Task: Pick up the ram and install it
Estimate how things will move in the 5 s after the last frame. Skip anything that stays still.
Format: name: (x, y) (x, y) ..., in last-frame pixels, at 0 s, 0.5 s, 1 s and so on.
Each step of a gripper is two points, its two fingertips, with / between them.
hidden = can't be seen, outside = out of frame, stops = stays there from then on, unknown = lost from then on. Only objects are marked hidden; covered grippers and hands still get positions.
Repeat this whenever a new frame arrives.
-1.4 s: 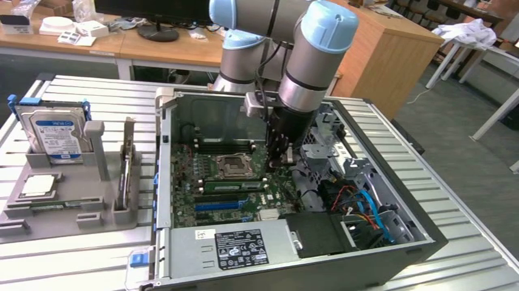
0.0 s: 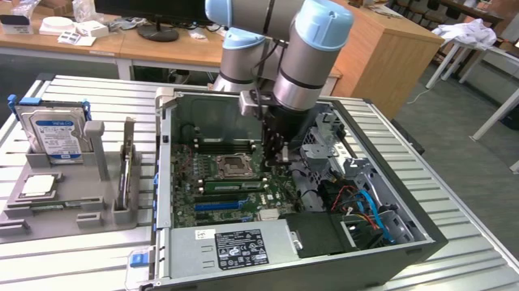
gripper: (264, 171)/(264, 171) (259, 171)/(259, 171) (253, 171)/(253, 171) (248, 171)/(248, 171) (243, 171)/(243, 171) (238, 171)/(238, 171) (234, 171)/(234, 171) (230, 171)/(231, 171) stops

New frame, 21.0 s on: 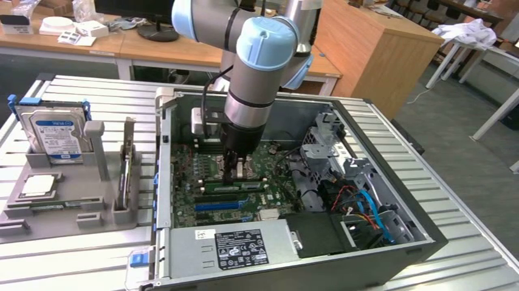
gripper: (226, 184)/(227, 184) (226, 184)/(227, 184) (226, 184)/(226, 184) (226, 184)/(226, 184) (226, 184)/(226, 184) (227, 180)/(227, 180) (228, 175)/(228, 175) (229, 171)/(229, 172) (230, 168)/(230, 168) (231, 165)/(231, 165) (231, 162)/(231, 163)

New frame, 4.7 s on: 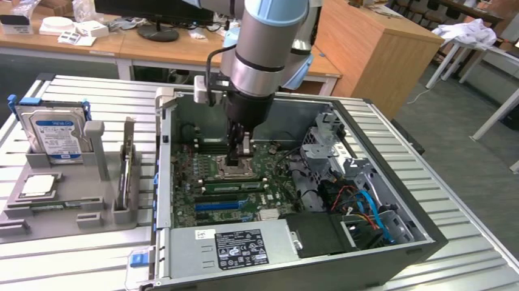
gripper: (231, 164)/(231, 164) (231, 161)/(231, 162) (232, 159)/(232, 159) (232, 157)/(232, 157) (233, 155)/(233, 155) (233, 153)/(233, 153) (234, 151)/(234, 151) (234, 149)/(234, 149) (235, 146)/(235, 147) (235, 144)/(235, 144) (235, 142)/(236, 143)

